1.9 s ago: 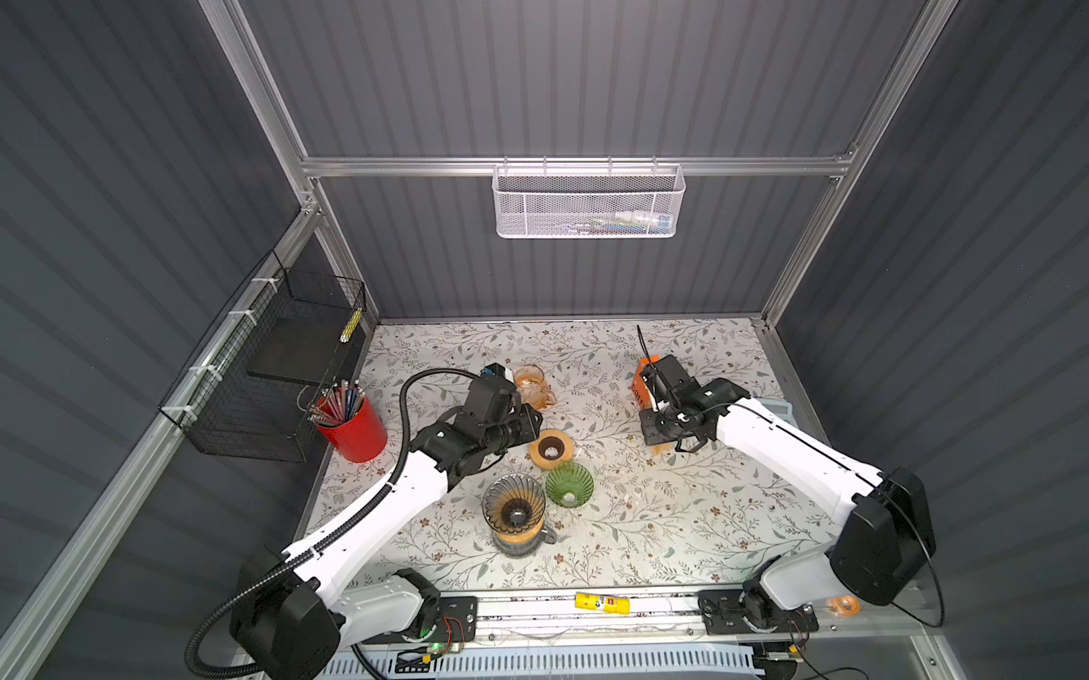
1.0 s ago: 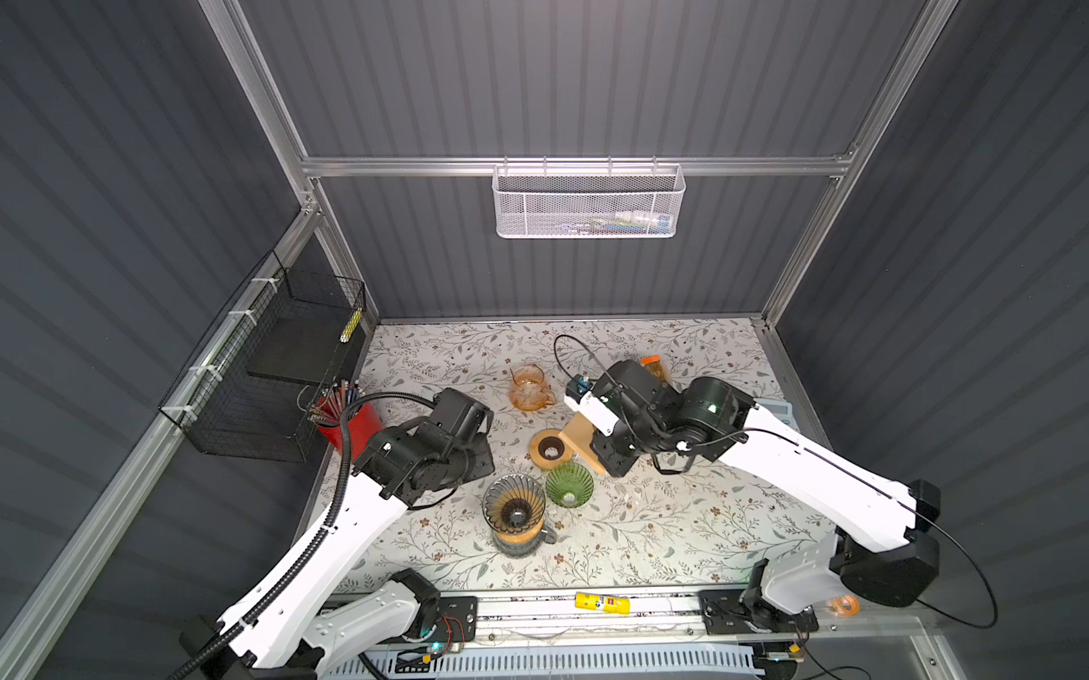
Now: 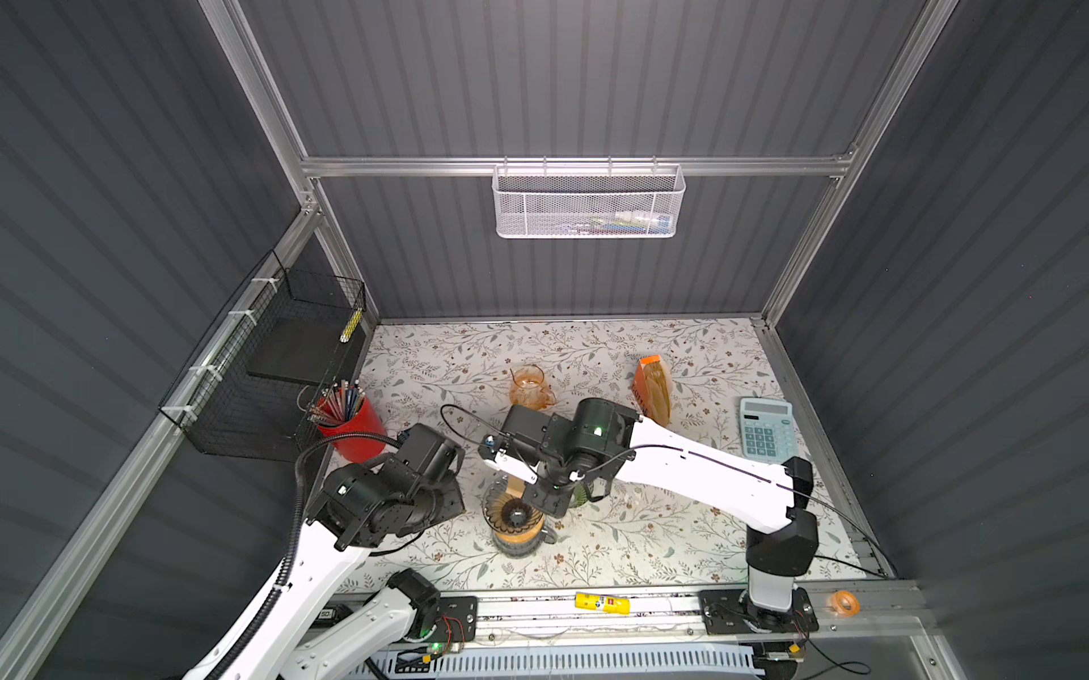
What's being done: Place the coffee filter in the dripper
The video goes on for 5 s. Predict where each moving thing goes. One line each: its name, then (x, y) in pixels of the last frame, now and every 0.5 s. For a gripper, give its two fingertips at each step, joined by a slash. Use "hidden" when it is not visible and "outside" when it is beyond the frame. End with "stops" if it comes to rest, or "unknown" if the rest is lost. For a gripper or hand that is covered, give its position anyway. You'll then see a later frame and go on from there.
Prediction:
robot's left gripper: (440, 503)/(459, 495) (440, 502)/(459, 494) (441, 500)/(459, 493) (465, 490)/(481, 485) (506, 467)/(517, 465) (515, 478)/(525, 476) (509, 487)/(519, 485) (505, 495)/(515, 493) (503, 500)/(512, 498) (500, 506)/(509, 504) (496, 508)/(504, 506)
robot's right gripper: (538, 494)/(539, 492) (535, 498)/(536, 497) (525, 503)/(530, 492) (528, 488)/(535, 477) (560, 443)/(564, 440) (545, 442)/(549, 439) (539, 451)/(543, 448) (528, 479)/(532, 474) (527, 487)/(530, 483) stops

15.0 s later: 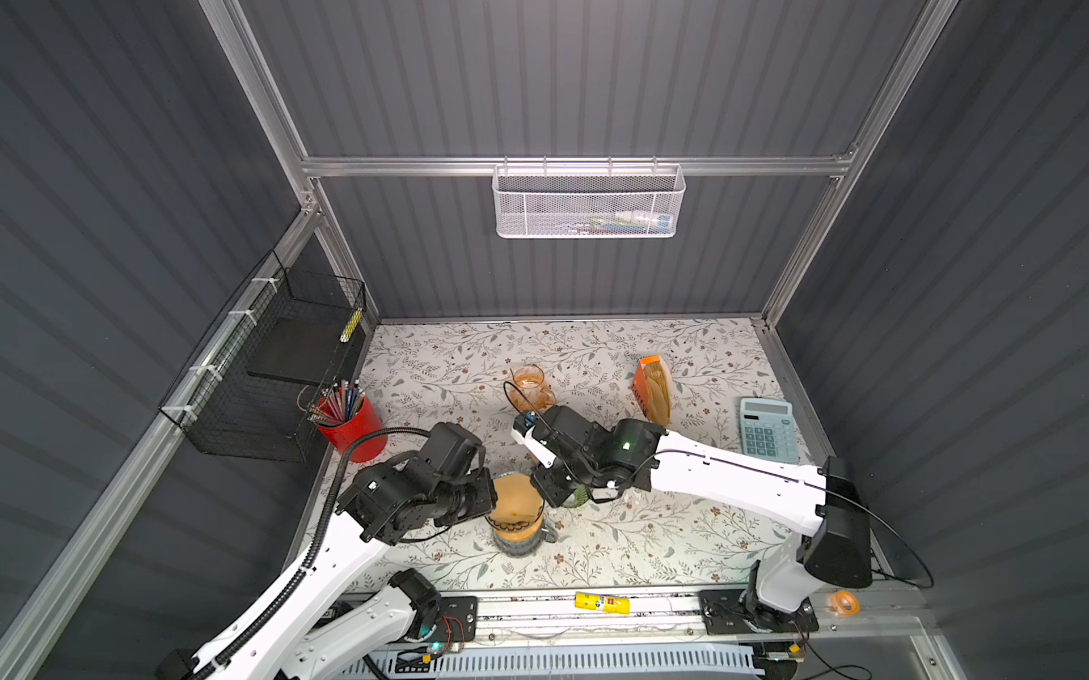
robot's left gripper: (491, 496)/(498, 494) (491, 477)/(499, 475) (509, 422)/(522, 419) (509, 385)/(522, 378) (496, 374)/(507, 366) stops
robot's right gripper: (532, 485)/(537, 480) (540, 467)/(545, 462) (576, 425)/(582, 422) (574, 412)/(583, 408) (551, 413)/(562, 406) (541, 405)/(552, 398) stops

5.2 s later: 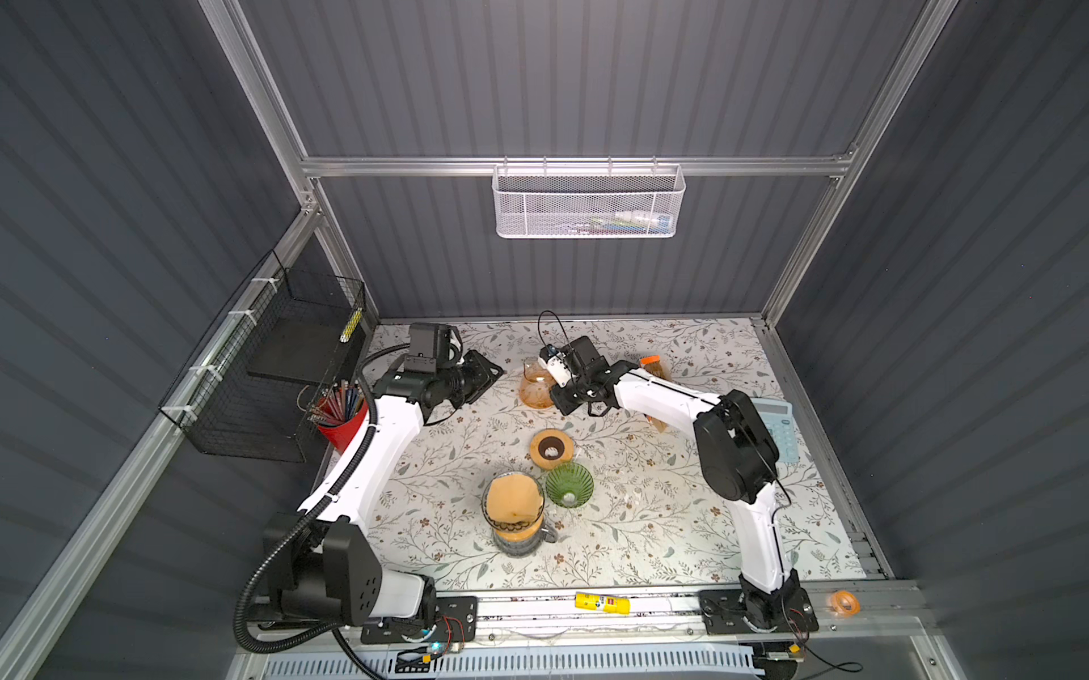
amber glass pitcher: (539, 386) (546, 382) (553, 377) (580, 400) (615, 433) (636, 466) (634, 491) (632, 511) (629, 521) stops
robot's right gripper: (551, 398)/(555, 395) (559, 391)/(564, 388) (570, 394)/(575, 390) (597, 419)/(602, 414) (634, 456)/(640, 452) (655, 491)/(662, 487) (652, 515)/(658, 511) (647, 532)/(653, 527) (645, 543)/(651, 539) stops

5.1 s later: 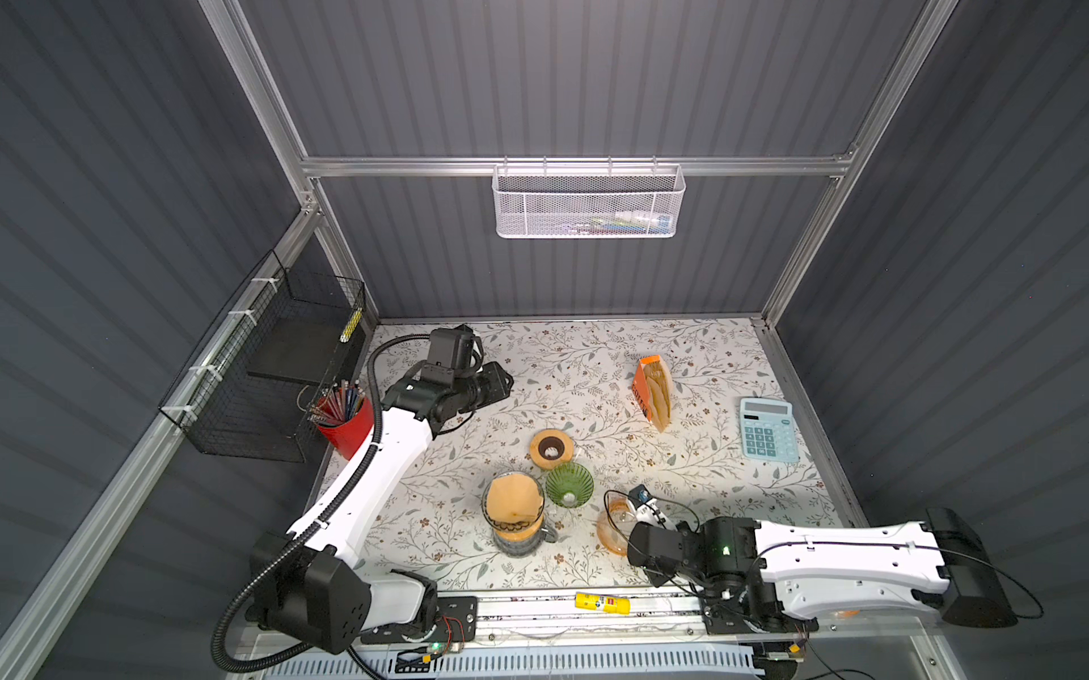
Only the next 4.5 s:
robot's left gripper: (498, 384)/(512, 379) (498, 383)/(512, 378) (498, 383)/(512, 378) (498, 383)/(512, 378) (498, 384)/(512, 378) (499, 385)/(513, 380) (501, 386)/(515, 381) (510, 392)/(529, 385) (527, 419)/(546, 417) (527, 432)/(547, 431)
robot's right gripper: (639, 549)/(653, 540) (645, 552)/(664, 542) (653, 537)/(673, 531) (658, 533)/(678, 528) (662, 525)/(684, 522) (662, 519)/(683, 517) (660, 511)/(681, 509) (667, 484)/(690, 484) (654, 466)/(675, 466) (652, 466)/(672, 466)

